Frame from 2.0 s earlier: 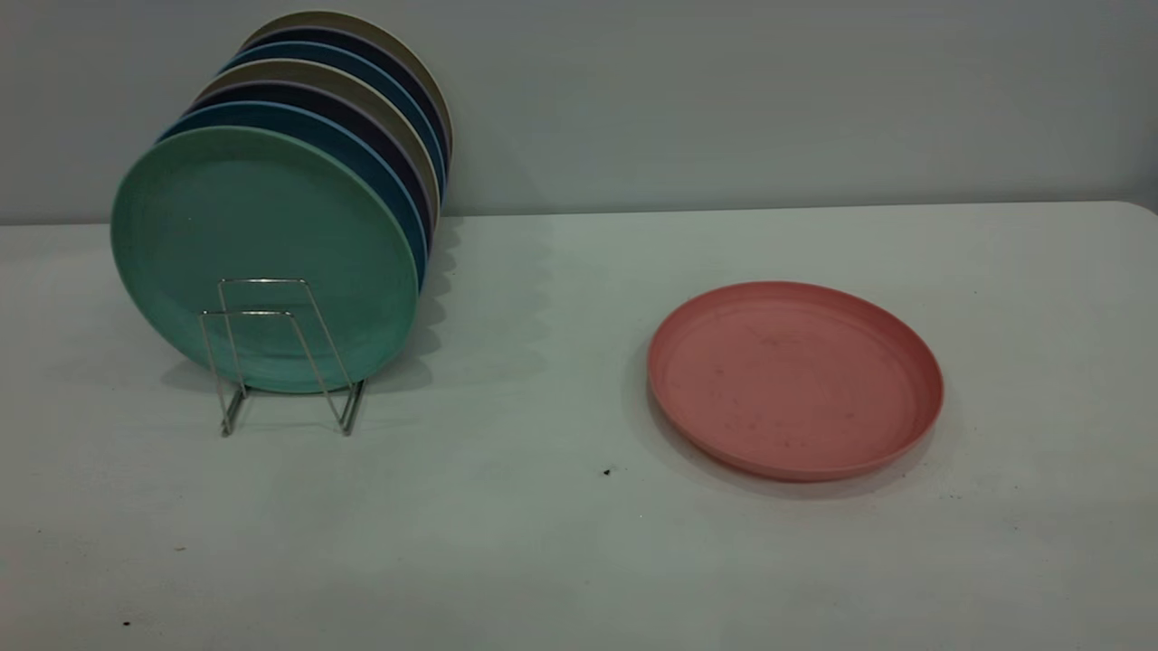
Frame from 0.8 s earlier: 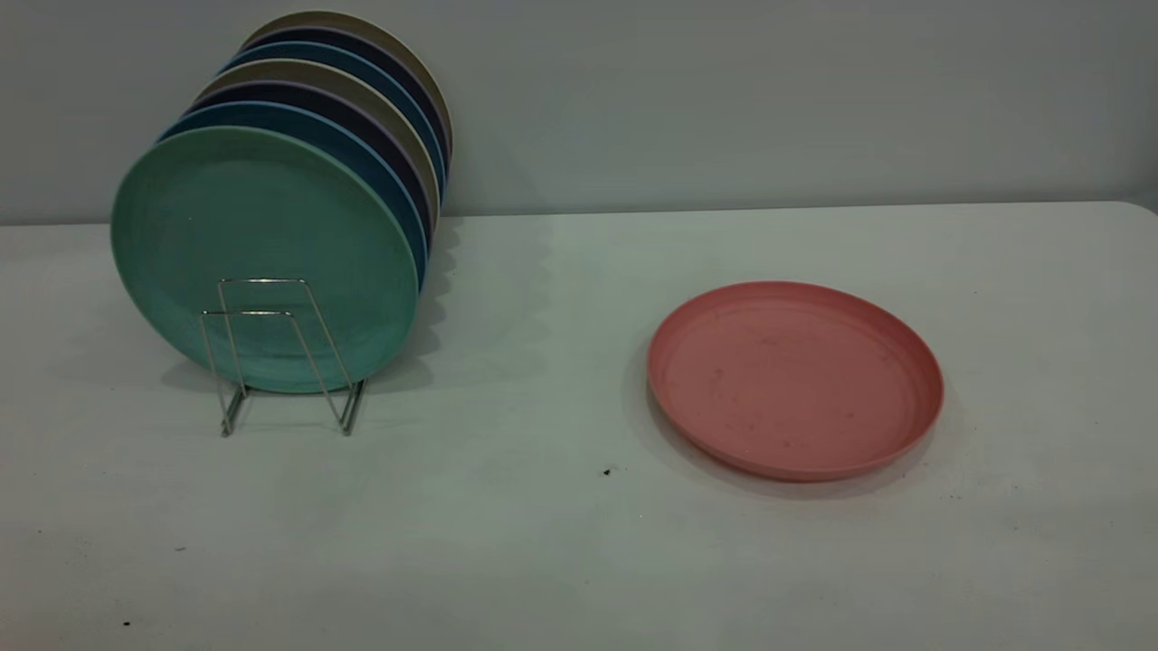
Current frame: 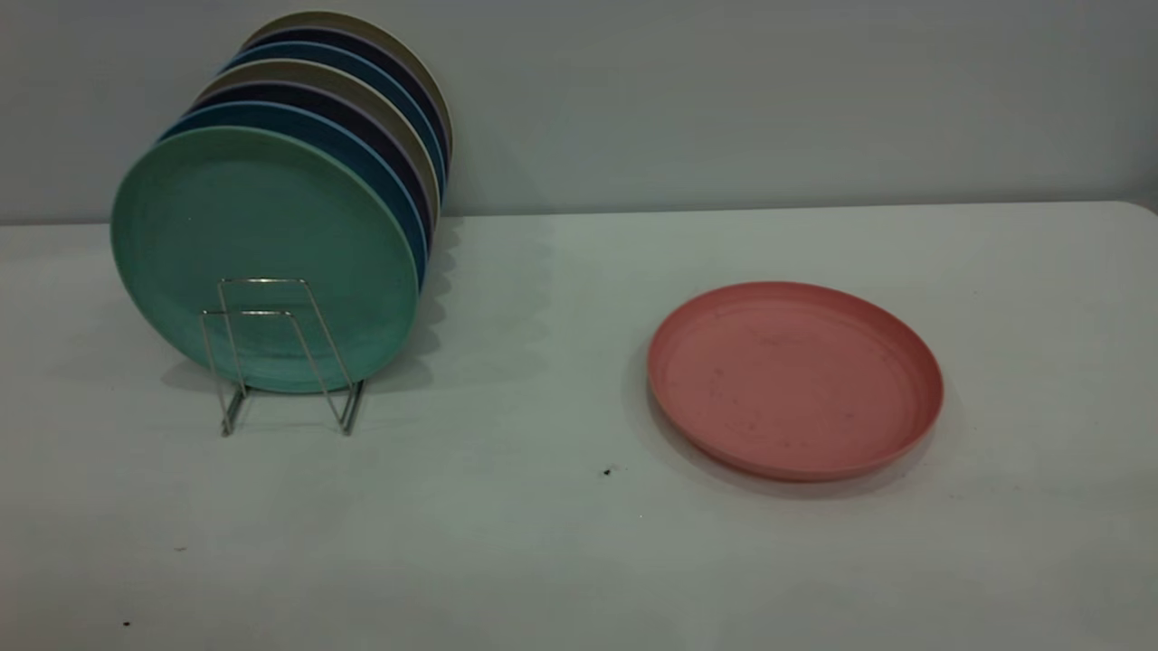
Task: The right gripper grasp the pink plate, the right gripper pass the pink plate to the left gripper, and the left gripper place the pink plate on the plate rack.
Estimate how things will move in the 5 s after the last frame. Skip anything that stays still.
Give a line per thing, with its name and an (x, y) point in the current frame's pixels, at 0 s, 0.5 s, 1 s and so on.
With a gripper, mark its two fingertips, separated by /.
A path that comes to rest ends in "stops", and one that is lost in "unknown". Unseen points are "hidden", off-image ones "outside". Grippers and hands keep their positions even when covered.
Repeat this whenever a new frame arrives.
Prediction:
pink plate: (796, 380) (796, 380) (796, 380) (796, 380) (796, 380) (796, 380) (753, 368) (698, 352) (630, 291) (617, 282) (635, 269)
robot's left gripper: outside outside outside (304, 63)/(358, 45) (432, 170)/(489, 163) (433, 168)/(490, 161) (429, 162)/(487, 155) (440, 166)/(502, 148) (466, 220)/(529, 199) (506, 253)/(521, 248) (509, 244)/(517, 242)
robot's right gripper: outside outside (1121, 230)/outside (969, 265)/(1034, 296) (943, 346)/(994, 384) (912, 375)/(953, 413) (865, 400)/(892, 421) (815, 384)/(816, 385) (746, 340)/(746, 341) (739, 337)/(740, 338) (727, 217)/(744, 254)

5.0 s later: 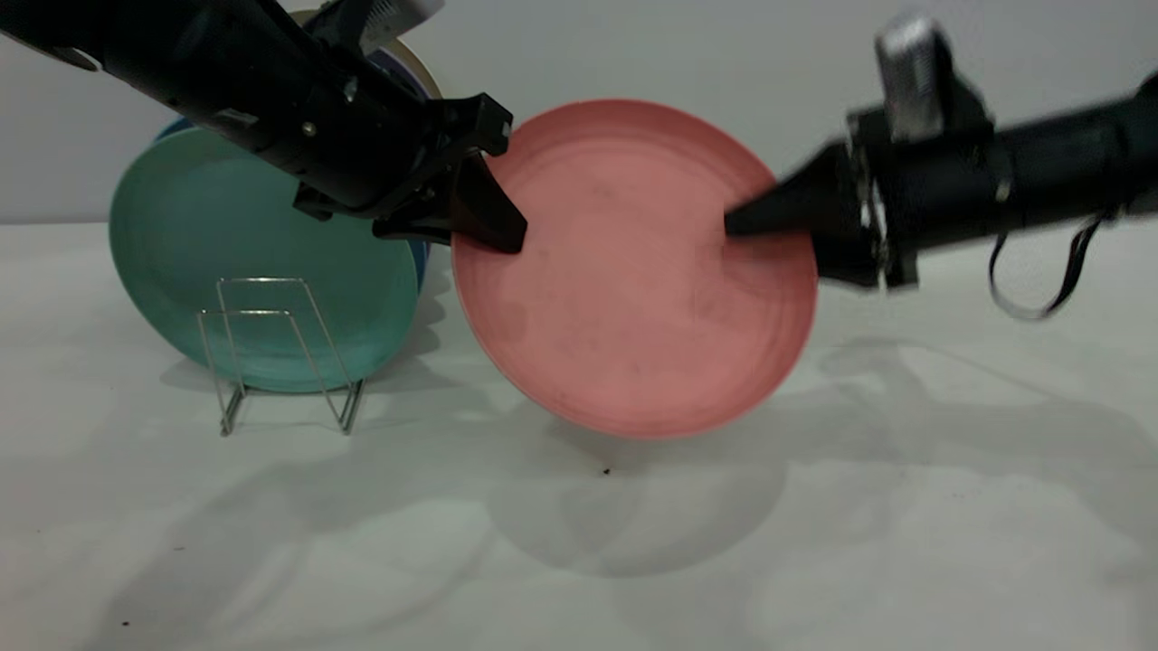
pink plate: (635, 269) (498, 144) (297, 54) (195, 127) (160, 123) (190, 153) (205, 193) (215, 230) (225, 252) (245, 291) (246, 291)
robot's left gripper: (509, 244)/(517, 242) (396, 62)/(402, 65) outside outside/(131, 1) outside (158, 29)/(157, 38) (178, 83)/(177, 92) (183, 87)/(182, 113) (182, 72)/(188, 124) (176, 57)/(181, 109) outside
robot's right gripper: (727, 217)/(744, 254) outside outside outside outside outside outside outside outside outside outside

